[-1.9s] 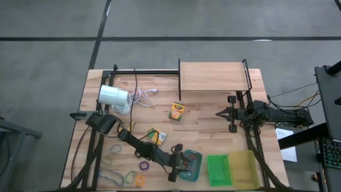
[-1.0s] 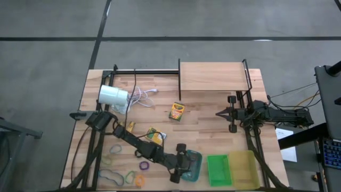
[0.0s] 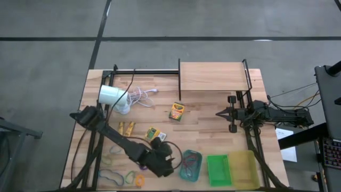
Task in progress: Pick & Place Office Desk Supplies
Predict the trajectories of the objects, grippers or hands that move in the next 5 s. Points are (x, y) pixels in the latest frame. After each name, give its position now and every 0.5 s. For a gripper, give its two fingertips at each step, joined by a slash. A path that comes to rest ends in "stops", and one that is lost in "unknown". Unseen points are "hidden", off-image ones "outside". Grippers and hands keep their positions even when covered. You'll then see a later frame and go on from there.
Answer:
robot's left gripper: (171, 150)/(175, 158) (152, 150)/(158, 156) (125, 152)/(132, 156) (117, 155)/(122, 158) (116, 152)/(121, 155) (116, 152)/(120, 154) (116, 150)/(119, 152) (118, 151)/(119, 151) (121, 154)/(121, 154) (136, 148)/(136, 148) (153, 145)/(153, 146)

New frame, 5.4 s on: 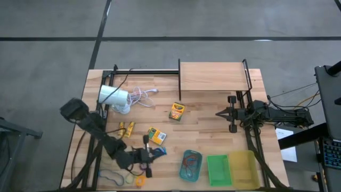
small light blue rubber band: (164, 151) (172, 155) (181, 158) (187, 161) stops
robot's left gripper: (166, 154)/(166, 154) (183, 161)/(183, 162) (189, 163)/(189, 163) (187, 163)/(186, 166) (187, 161)/(186, 168) (186, 159)/(184, 168) (186, 156)/(184, 165) (188, 155)/(186, 164) (185, 156)/(184, 165) (168, 157)/(170, 165) (146, 171)/(150, 178)

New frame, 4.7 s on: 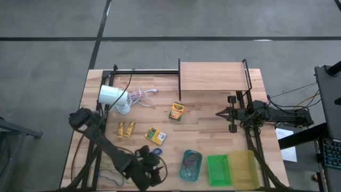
robot's left gripper: (160, 159)/(163, 167) (136, 181)/(140, 188) (129, 179)/(132, 186) (128, 181)/(131, 187) (130, 178)/(131, 185) (128, 179)/(130, 186) (129, 182)/(131, 188) (129, 184)/(130, 186) (130, 184)/(130, 186) (131, 187)/(132, 188) (140, 177)/(140, 178)

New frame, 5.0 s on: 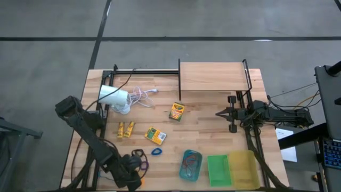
green rubber band: hidden hidden (167, 156) (178, 157) (189, 159) (189, 165) stops
robot's left gripper: (140, 177)/(140, 178) (154, 163)/(154, 164) (169, 159)/(169, 160) (183, 156)/(183, 158) (189, 162)/(189, 164) (191, 167)/(191, 169) (191, 165)/(189, 171) (190, 164)/(189, 173) (179, 160)/(179, 169) (157, 162)/(160, 169) (133, 184)/(139, 187)

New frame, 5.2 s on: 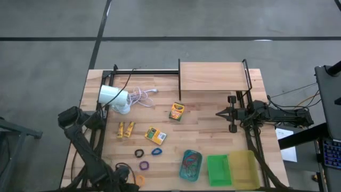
large blue rubber band: hidden hidden hidden hidden hidden hidden hidden hidden (154, 159) (166, 157) (172, 160)
robot's left gripper: (123, 190)/outside (115, 186)/(122, 188) (122, 179)/(128, 182) (121, 181)/(127, 184) (123, 181)/(126, 182) (125, 182)/(125, 182) (129, 187)/(129, 187) (139, 179)/(139, 179) (156, 162)/(156, 162) (168, 162)/(168, 162) (175, 160)/(175, 161)

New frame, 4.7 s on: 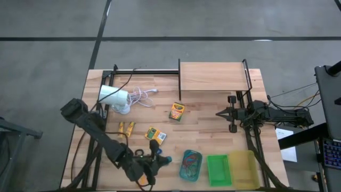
large blue rubber band: (168, 159) (175, 161) (180, 159) (182, 162) (184, 164) (191, 167) stops
robot's left gripper: (172, 160)/(172, 160) (175, 164)/(175, 165) (177, 167)/(177, 167) (177, 169)/(176, 169) (183, 171)/(183, 172) (191, 175)/(191, 175) (190, 171)/(190, 171) (191, 166)/(189, 170) (190, 162)/(187, 169) (185, 154)/(184, 162) (167, 155)/(169, 162)

